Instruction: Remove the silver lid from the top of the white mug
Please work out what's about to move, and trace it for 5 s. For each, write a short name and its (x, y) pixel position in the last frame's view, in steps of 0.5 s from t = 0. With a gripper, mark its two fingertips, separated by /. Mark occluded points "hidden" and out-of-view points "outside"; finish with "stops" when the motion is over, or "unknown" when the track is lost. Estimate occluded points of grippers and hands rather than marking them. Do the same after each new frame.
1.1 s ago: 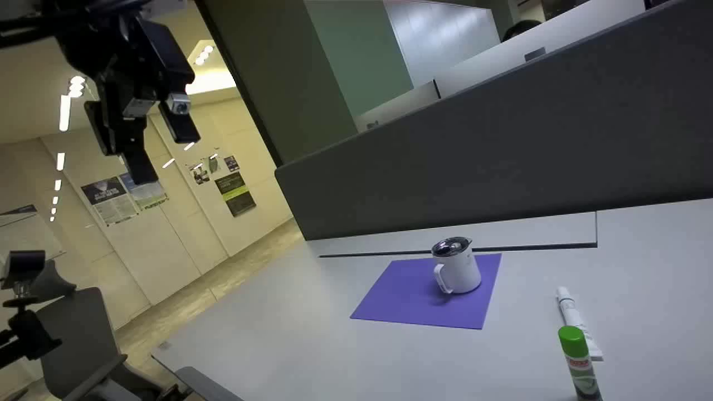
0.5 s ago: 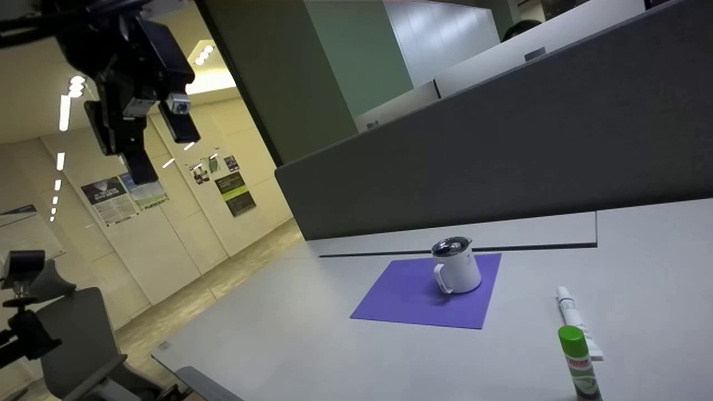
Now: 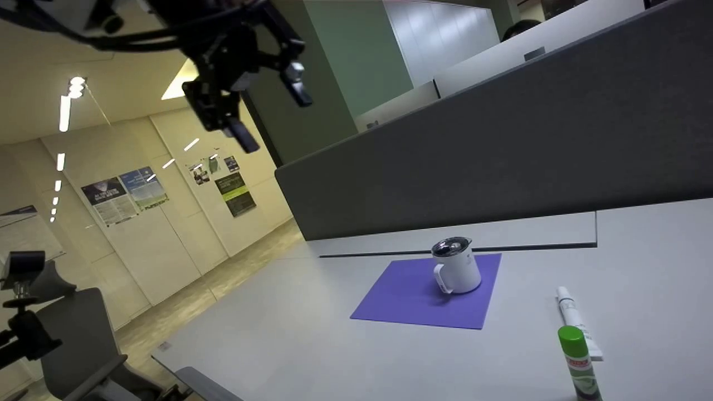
gripper: (302, 106)/(253, 149) (399, 105)/(364, 129) (415, 136)/(410, 139) (411, 149)/(411, 149) (411, 150)/(411, 150) (422, 172)/(422, 172) (430, 198)/(429, 198) (429, 223)/(429, 223) (438, 242)/(438, 242) (446, 248)/(445, 248) (445, 247)/(445, 247)

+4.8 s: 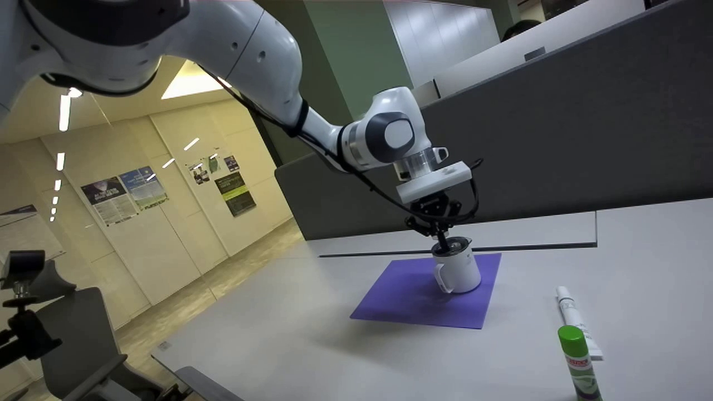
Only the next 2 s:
gripper: (445, 247)/(445, 247) (445, 248)/(445, 248) (445, 248)/(445, 248) (451, 246)/(450, 246) (452, 228)/(451, 228)

